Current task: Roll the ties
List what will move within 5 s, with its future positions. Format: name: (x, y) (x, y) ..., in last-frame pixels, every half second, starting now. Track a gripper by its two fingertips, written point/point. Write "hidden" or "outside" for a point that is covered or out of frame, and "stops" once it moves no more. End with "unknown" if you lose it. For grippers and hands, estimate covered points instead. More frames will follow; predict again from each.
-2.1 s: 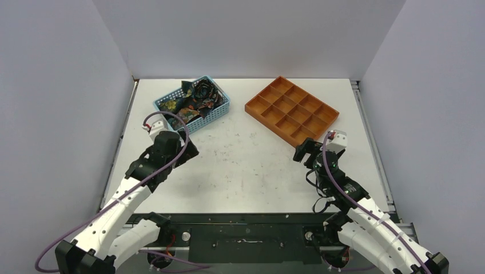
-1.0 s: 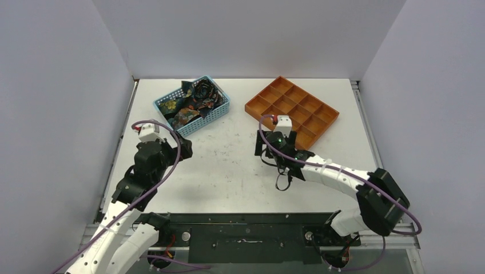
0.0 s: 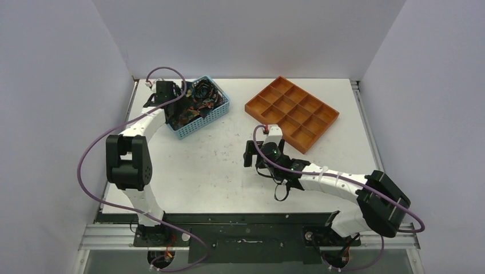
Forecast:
orange floral tie: (185, 117) (185, 116) (186, 110) (203, 87) (248, 114) (244, 163) (242, 184) stops
robot's left gripper: (175, 115)/(189, 105) (184, 121)/(191, 117) (181, 105)/(181, 105) (211, 75)/(212, 75) (234, 71)/(234, 72) (204, 160)/(217, 158) (184, 160)/(200, 152) (195, 187)/(209, 176) (198, 183)/(210, 172) (225, 203)/(242, 205) (246, 205)/(266, 208)
robot's right gripper: (244, 155)/(264, 154) (250, 160)/(270, 158) (257, 152)/(278, 151) (282, 125)/(305, 127) (298, 123)/(320, 127) (293, 144)/(314, 147) (259, 178)/(278, 173) (249, 189)/(268, 183) (240, 205)/(258, 197) (266, 170)/(286, 171) (275, 178)/(294, 180)

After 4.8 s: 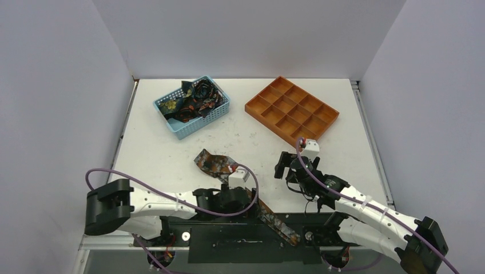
orange floral tie: (241, 186) (244, 185) (246, 184) (246, 184) (246, 184) (247, 184) (239, 173) (230, 151) (210, 175) (228, 155) (221, 155)
robot's left gripper: (241, 206)/(261, 210) (258, 200)/(269, 201) (231, 199)/(234, 198) (193, 182)/(207, 169) (204, 177)/(209, 162) (208, 169)/(210, 165) (215, 132)/(215, 132) (214, 124)/(214, 124) (187, 143)/(187, 143) (201, 124)/(201, 124) (201, 126)/(201, 126)
robot's right gripper: (276, 168)/(295, 171) (273, 183)/(292, 184) (269, 188)/(288, 188) (247, 178)/(266, 175) (248, 176)/(267, 173) (250, 174)/(270, 171) (254, 169)/(274, 163) (248, 164)/(263, 144) (234, 165)/(240, 132) (210, 176)/(208, 144) (209, 172)/(205, 145)

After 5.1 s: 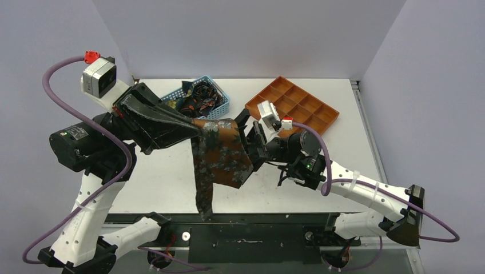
orange floral tie: (218, 155) (223, 160) (260, 118) (275, 103) (280, 134) (313, 178) (315, 183) (315, 183) (314, 183) (313, 182) (303, 181)
robot's left gripper: (200, 128)/(200, 128) (201, 131)/(201, 131) (159, 120)/(163, 148) (190, 149)/(196, 147) (195, 161)/(199, 155) (204, 178)/(215, 169) (239, 138)/(256, 134) (246, 137)/(262, 135) (250, 142)/(258, 142) (256, 145)/(256, 145) (229, 166)/(229, 166)
robot's right gripper: (208, 169)/(203, 143) (198, 166)/(197, 160) (240, 76)/(241, 76) (259, 80)/(259, 80) (320, 123)/(320, 123) (317, 161)/(317, 162) (310, 164)/(311, 164) (308, 164)/(308, 164) (306, 163)/(306, 164) (305, 164)/(305, 164) (297, 160)/(298, 160)

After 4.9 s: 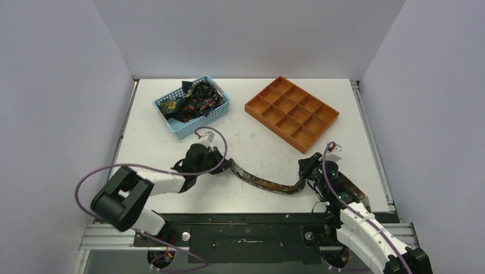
orange floral tie: (305, 182) (294, 175) (288, 151) (278, 170) (303, 146) (301, 156) (298, 166) (297, 173) (295, 173) (294, 173) (296, 176)
robot's left gripper: (232, 164)/(232, 164) (207, 162)/(207, 162) (213, 138)/(213, 138) (208, 162)/(208, 162) (216, 154)/(216, 154) (202, 168)/(202, 168) (197, 164)/(200, 163) (186, 169)/(201, 159) (182, 179)/(196, 166) stops
robot's right gripper: (299, 161)/(299, 161) (295, 160)/(296, 160) (318, 115)/(318, 115) (312, 157)/(313, 157) (320, 144)/(320, 144) (303, 158)/(317, 170) (297, 157)/(312, 166) (304, 167)/(311, 173) (252, 158)/(264, 157) (239, 172)/(248, 168) (244, 186)/(257, 179)

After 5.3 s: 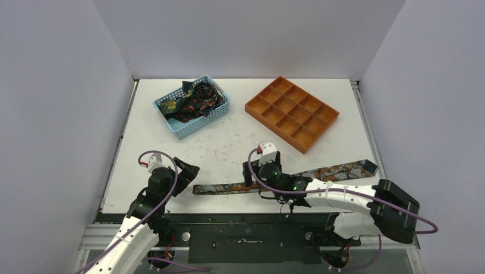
robot's left gripper: (186, 180)/(198, 168) (190, 186)/(198, 178) (193, 185)/(199, 179) (194, 185)/(200, 178) (194, 185)/(200, 178) (194, 185)/(200, 178) (192, 186)/(200, 178) (206, 177)/(207, 177) (218, 188)/(218, 188) (211, 179)/(211, 179) (192, 171)/(197, 167)
robot's right gripper: (244, 171)/(263, 165) (237, 188)/(250, 181) (237, 188)/(248, 182) (242, 188)/(243, 187) (246, 188)/(246, 188) (247, 189)/(247, 188) (241, 186)/(255, 181) (267, 180)/(272, 180) (271, 179)/(278, 181) (289, 164)/(299, 168) (236, 163)/(247, 161)

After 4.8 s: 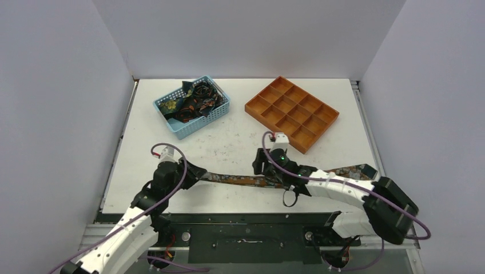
robot's left gripper: (202, 173)/(205, 170) (184, 176)/(190, 171) (189, 180)/(195, 175) (192, 182)/(201, 175) (188, 184)/(197, 174) (185, 187)/(193, 177) (187, 189)/(195, 179) (193, 189)/(202, 180) (197, 189)/(205, 182) (200, 190)/(207, 183) (201, 191)/(208, 185)
robot's right gripper: (253, 164)/(265, 164) (217, 170)/(226, 167) (256, 178)/(266, 177) (258, 169)/(271, 166) (226, 165)/(238, 161) (214, 171)/(222, 165) (218, 181)/(228, 173) (254, 193)/(257, 191) (256, 196)/(258, 195) (251, 194)/(257, 192) (225, 186)/(229, 185)

